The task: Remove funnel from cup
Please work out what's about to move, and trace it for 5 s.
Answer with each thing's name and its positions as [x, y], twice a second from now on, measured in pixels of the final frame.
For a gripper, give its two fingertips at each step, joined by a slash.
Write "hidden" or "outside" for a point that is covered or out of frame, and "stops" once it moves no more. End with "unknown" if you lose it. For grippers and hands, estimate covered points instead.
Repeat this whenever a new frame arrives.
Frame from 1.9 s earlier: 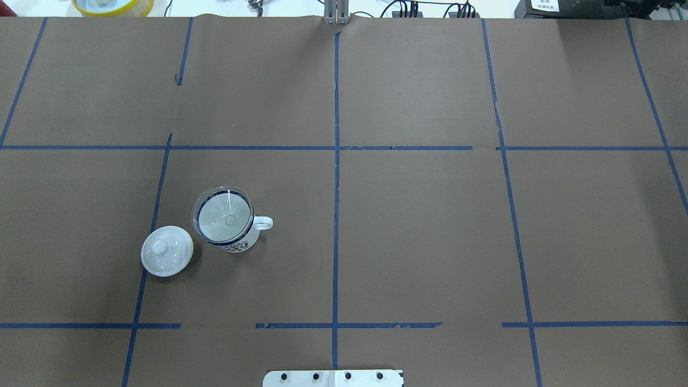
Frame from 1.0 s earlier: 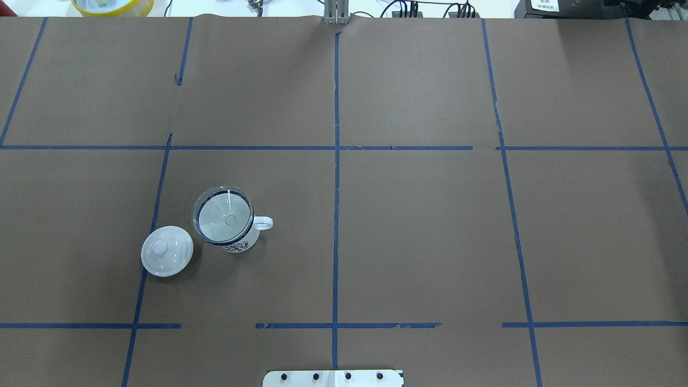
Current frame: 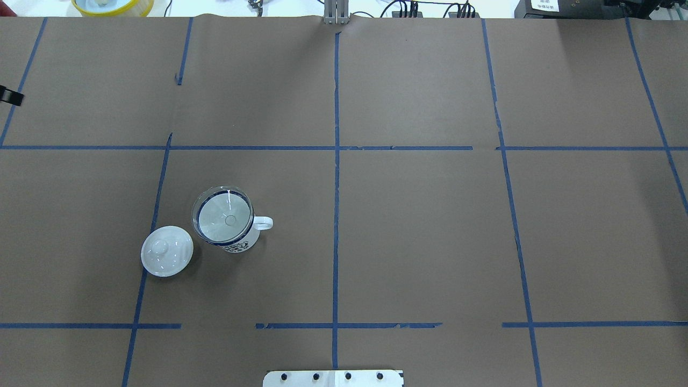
clear glass funnel: [224, 216] [224, 216] [224, 216] [224, 216] [224, 216] [217, 212] [213, 198] [219, 155] [224, 113] [227, 90] [228, 91]
robot's left gripper: outside/[24, 103] [121, 152]/[162, 153] [213, 198]/[259, 191] [230, 209]/[273, 202] [241, 210]/[272, 205] [254, 207]/[256, 207] [241, 193]/[243, 193] [249, 129]/[250, 128] [239, 79]/[240, 77] [233, 67]/[234, 65] [231, 70]/[233, 63]

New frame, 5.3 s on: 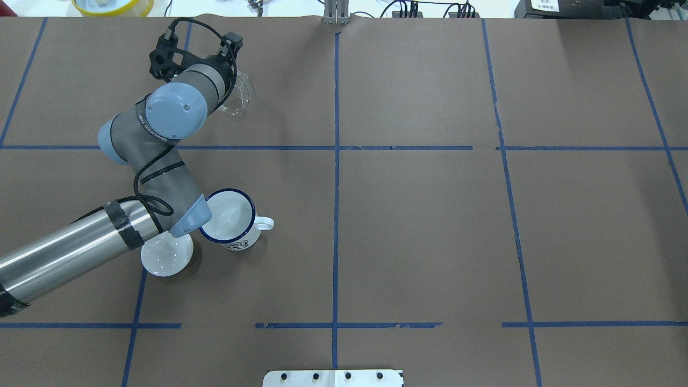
white lid with knob: [167, 250] [167, 250] [167, 250] [167, 250] [167, 250] [167, 250] [167, 250] [167, 250] [168, 249] [159, 233] [167, 201]
robot's left gripper: [227, 73]/[238, 46] [202, 98]/[233, 76] [124, 127]/[168, 126] [104, 174]/[147, 186] [126, 218]/[167, 230] [142, 235]/[180, 245] [147, 237]/[183, 248] [150, 239]/[181, 248] [159, 241]/[173, 245] [152, 225]/[166, 229] [137, 186]/[155, 189]

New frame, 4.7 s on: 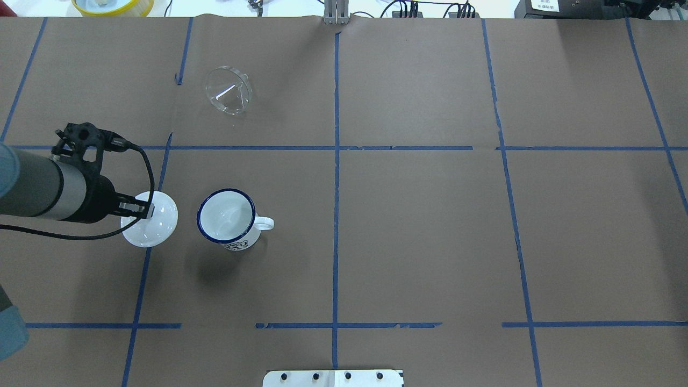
white lid with knob: [149, 218] [180, 188] [216, 201] [225, 212] [226, 216] stops
robot's left gripper: [137, 208]/[153, 211] [161, 174]/[179, 176] [204, 189]/[221, 190] [213, 198]/[230, 199] [214, 202]/[230, 204] [215, 206]/[231, 208] [214, 206]/[231, 208] [208, 205]/[235, 209] [171, 172]/[214, 186] [38, 125]/[77, 145] outside

